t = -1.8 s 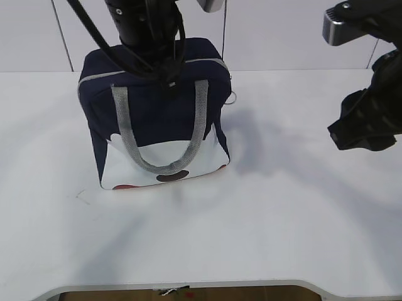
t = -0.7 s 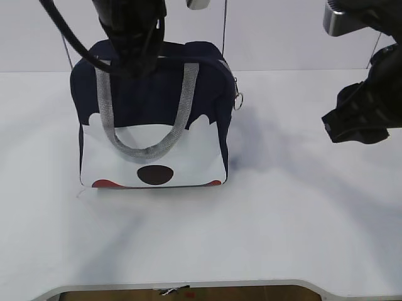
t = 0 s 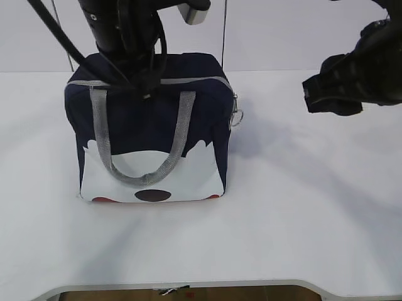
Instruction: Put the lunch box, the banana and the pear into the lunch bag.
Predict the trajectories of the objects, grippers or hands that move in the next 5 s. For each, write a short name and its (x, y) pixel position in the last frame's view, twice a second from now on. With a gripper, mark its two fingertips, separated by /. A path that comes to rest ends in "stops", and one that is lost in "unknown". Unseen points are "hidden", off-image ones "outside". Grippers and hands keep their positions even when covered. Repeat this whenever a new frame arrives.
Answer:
robot's left gripper: (145, 83)/(152, 97) (122, 36)/(139, 57) (119, 33)/(137, 52) (120, 34)/(138, 52) (121, 35)/(139, 52) stops
robot's right gripper: (308, 104)/(334, 97) (295, 101)/(322, 101) (285, 95)/(308, 106) (272, 93)/(287, 113) (251, 93)/(259, 115) (249, 93)/(254, 116) (234, 106)/(238, 128) (234, 104)/(237, 125) (237, 108)/(240, 129) (238, 106)/(241, 128) (234, 106)/(237, 127)

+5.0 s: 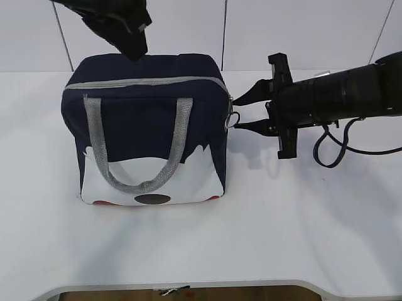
robot's left gripper: (122, 37)/(140, 52) (122, 37)/(139, 52) (122, 37)/(139, 52) (122, 37)/(139, 52) (122, 37)/(138, 51) (119, 35)/(135, 49) (119, 36)/(134, 49) (119, 36)/(134, 49) (129, 42)/(146, 56) (137, 46)/(152, 61) (125, 96)/(135, 116)
robot's right gripper: (234, 106)/(236, 127) (235, 108)/(237, 124) (233, 109)/(235, 124) (230, 113)/(232, 128) (229, 113)/(232, 128) (230, 115)/(232, 127) (231, 120)/(231, 121) (238, 118)/(238, 119) (243, 114)/(243, 115) stops

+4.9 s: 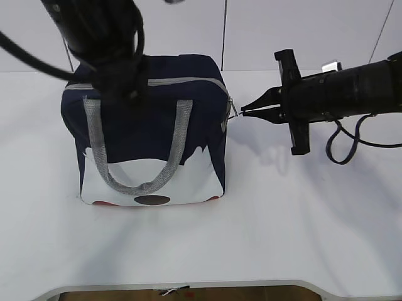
navy and white lunch bag: (147, 129) (147, 127) (147, 124) (147, 123) (146, 124) (145, 123) (144, 123) (145, 124) (152, 131) (159, 138) (161, 144)
robot's left gripper: (131, 90)/(143, 109) (117, 94)/(124, 111) (119, 91)/(119, 91) (120, 82)/(120, 82) (119, 81)/(119, 81) (117, 79)/(118, 79) (116, 78)/(117, 78) (119, 80)/(120, 81) (130, 88)/(131, 88) (155, 102)/(155, 103) (156, 105)/(158, 109)
robot's right gripper: (244, 113)/(244, 114) (244, 113)/(244, 114) (245, 112)/(245, 113) (247, 119)/(247, 120) (246, 138)/(247, 139) (246, 152)/(247, 153) (245, 153)/(246, 154) (242, 143)/(243, 146) (256, 103)/(264, 121) (267, 66)/(280, 71) (302, 39)/(316, 35)

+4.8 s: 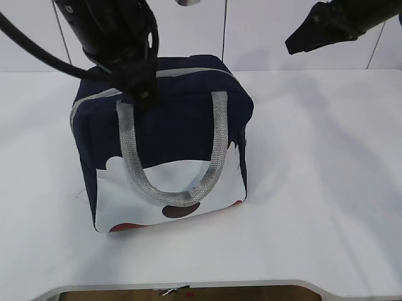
robot's left gripper: (154, 103)/(154, 103) (152, 95)/(168, 118) (117, 55)/(137, 77) (79, 16)/(106, 33) outside outside stops
robot's right gripper: (289, 48)/(303, 46) (315, 29)/(329, 23) (358, 13)/(375, 5) outside outside outside outside stops

